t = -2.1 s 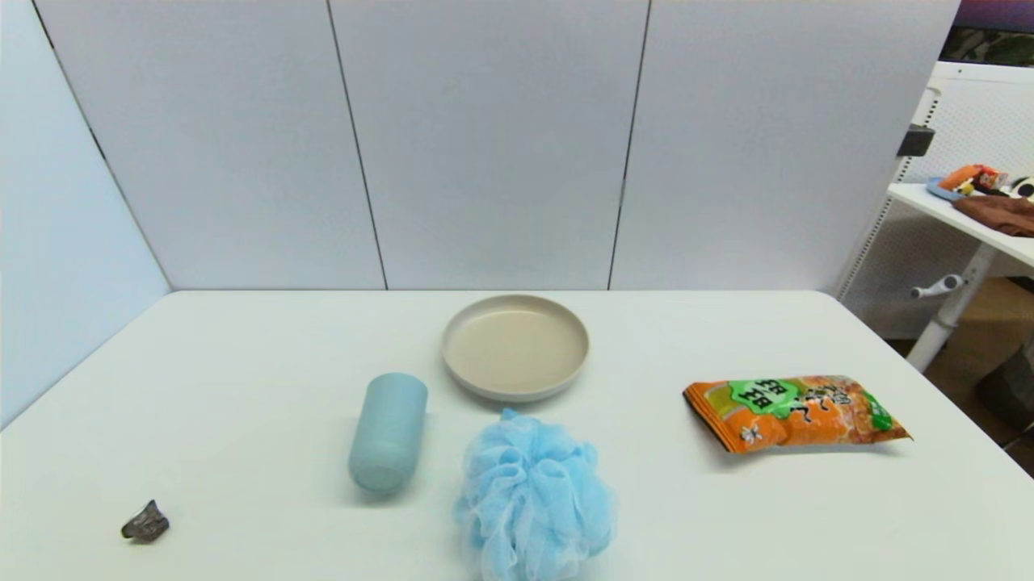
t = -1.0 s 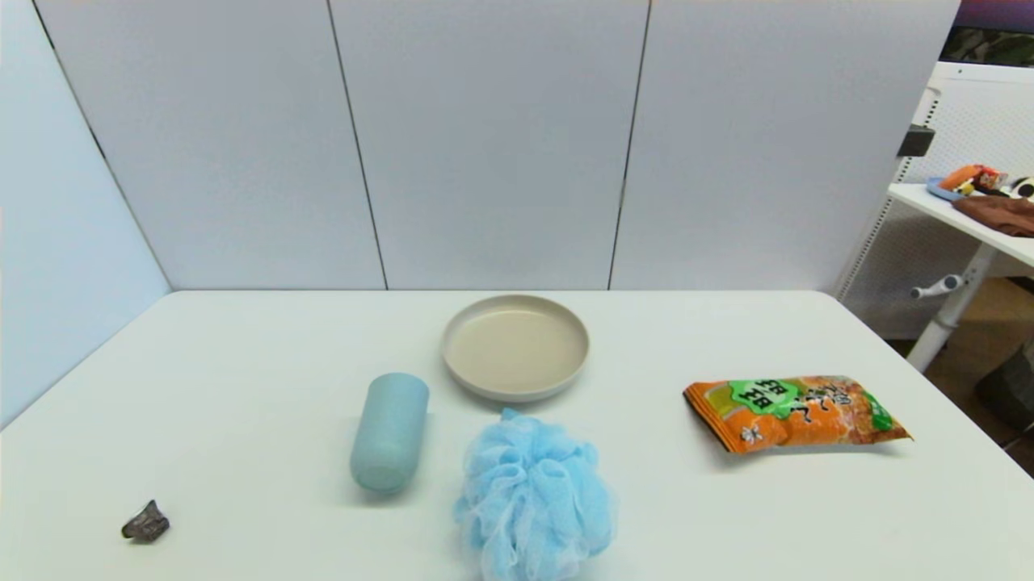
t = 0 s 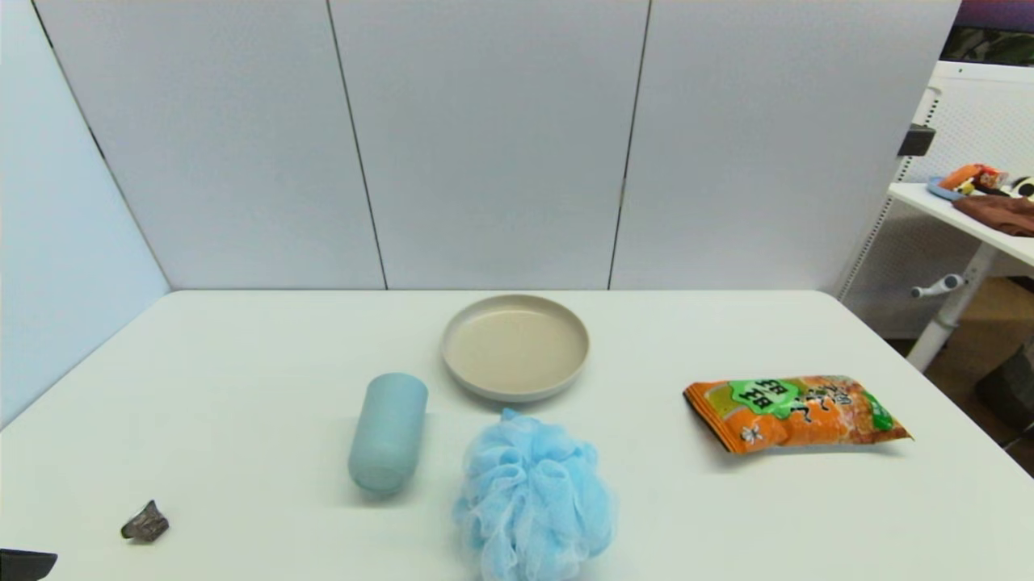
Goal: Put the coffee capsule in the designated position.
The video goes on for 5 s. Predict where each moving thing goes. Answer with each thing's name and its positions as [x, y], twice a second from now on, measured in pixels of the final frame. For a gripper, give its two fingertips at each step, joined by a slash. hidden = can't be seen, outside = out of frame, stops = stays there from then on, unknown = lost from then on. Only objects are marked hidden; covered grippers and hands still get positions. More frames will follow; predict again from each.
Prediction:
robot's left gripper: outside/[37, 566] outside/[78, 555] [58, 481]/[137, 524] [83, 497]/[160, 536] [96, 489]/[163, 534] [104, 486]/[166, 533] [111, 488]/[172, 533] [114, 488]/[176, 532] [116, 492]/[176, 533] stops

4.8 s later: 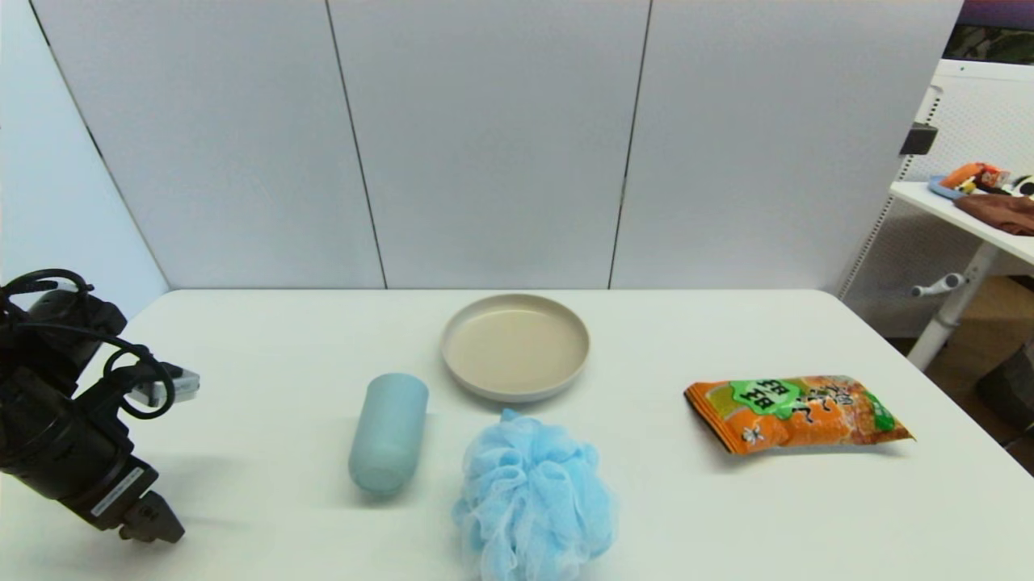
small dark coffee capsule: [145, 523] [145, 523] [142, 520] [174, 450] [218, 363] hidden hidden hidden hidden hidden [502, 299]
robot's left gripper: [112, 496]/[172, 538] [117, 505]/[164, 537] [136, 517]/[147, 525] [145, 479]/[156, 487] [308, 311]/[319, 316] [472, 247]/[483, 250] [507, 235]/[517, 238] [514, 257]/[524, 260] [510, 266]/[522, 270] [494, 258]/[529, 269] [438, 245]/[492, 262]

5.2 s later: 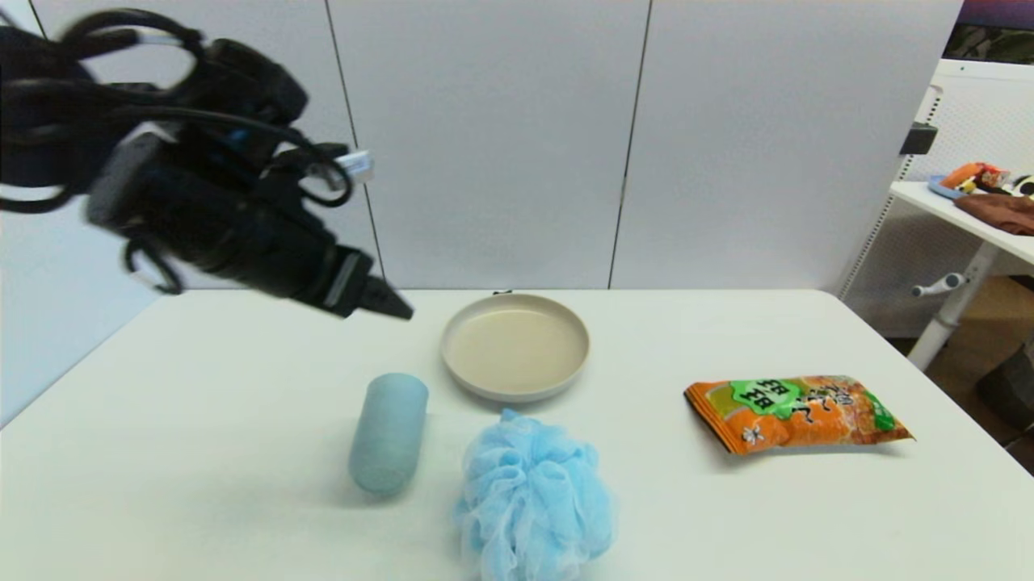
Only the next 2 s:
robot's left gripper: [336, 296]/[401, 321] [128, 510]/[212, 561] outside outside outside

